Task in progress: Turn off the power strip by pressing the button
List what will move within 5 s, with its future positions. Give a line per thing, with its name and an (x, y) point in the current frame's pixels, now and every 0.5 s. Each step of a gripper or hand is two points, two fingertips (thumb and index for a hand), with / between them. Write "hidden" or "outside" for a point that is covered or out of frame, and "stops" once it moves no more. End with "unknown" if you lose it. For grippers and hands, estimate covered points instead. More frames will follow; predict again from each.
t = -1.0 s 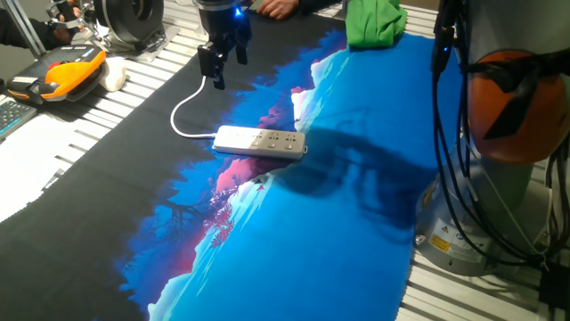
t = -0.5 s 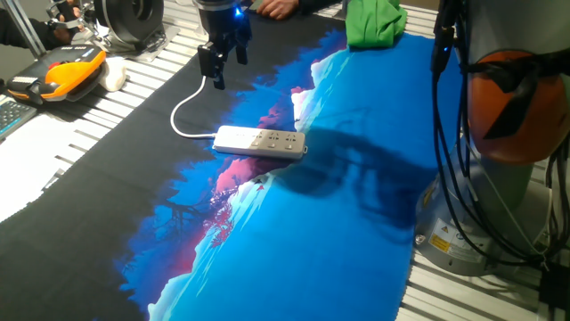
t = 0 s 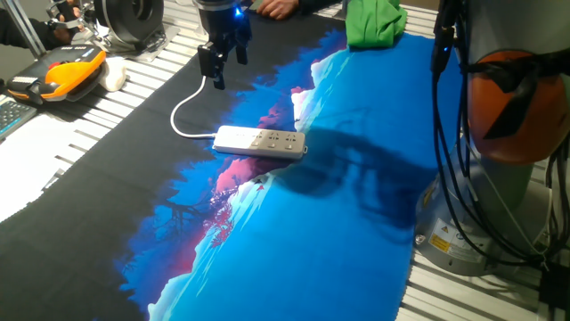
black robot gripper: (220, 88)/(242, 63) (224, 87)/(242, 70) (230, 84)/(238, 77) (232, 82)/(236, 79) (232, 82)/(236, 80) (232, 83)/(236, 80) (223, 91)/(231, 85) (208, 114)/(220, 100) (217, 135)/(229, 119) (222, 149)/(233, 134) (226, 155)/(237, 141)
human hand on the left: (73, 29)/(77, 12) (73, 29)/(77, 12) (73, 29)/(76, 12) (69, 26)/(70, 11) (55, 17)/(50, 8) outside outside (39, 9)/(37, 2) (51, 18)/(43, 3) (54, 22)/(45, 7) (57, 23)/(48, 8)

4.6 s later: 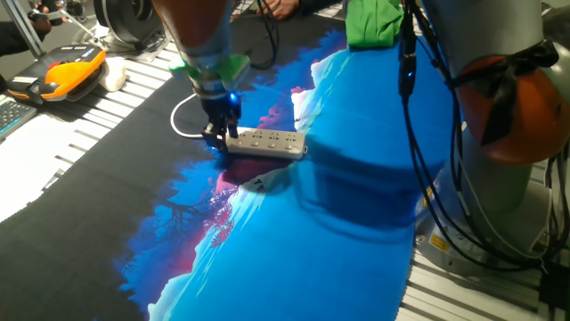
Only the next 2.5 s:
black robot gripper: (224, 152)/(234, 137) (226, 156)/(238, 142) (228, 158)/(239, 144) (226, 151)/(237, 140) (225, 139)/(233, 132) (226, 128)/(231, 125)
human hand on the left: (55, 22)/(46, 7) (57, 23)/(48, 9) (59, 23)/(49, 10) (54, 17)/(45, 7) (46, 7)/(40, 2) (41, 2)/(36, 0)

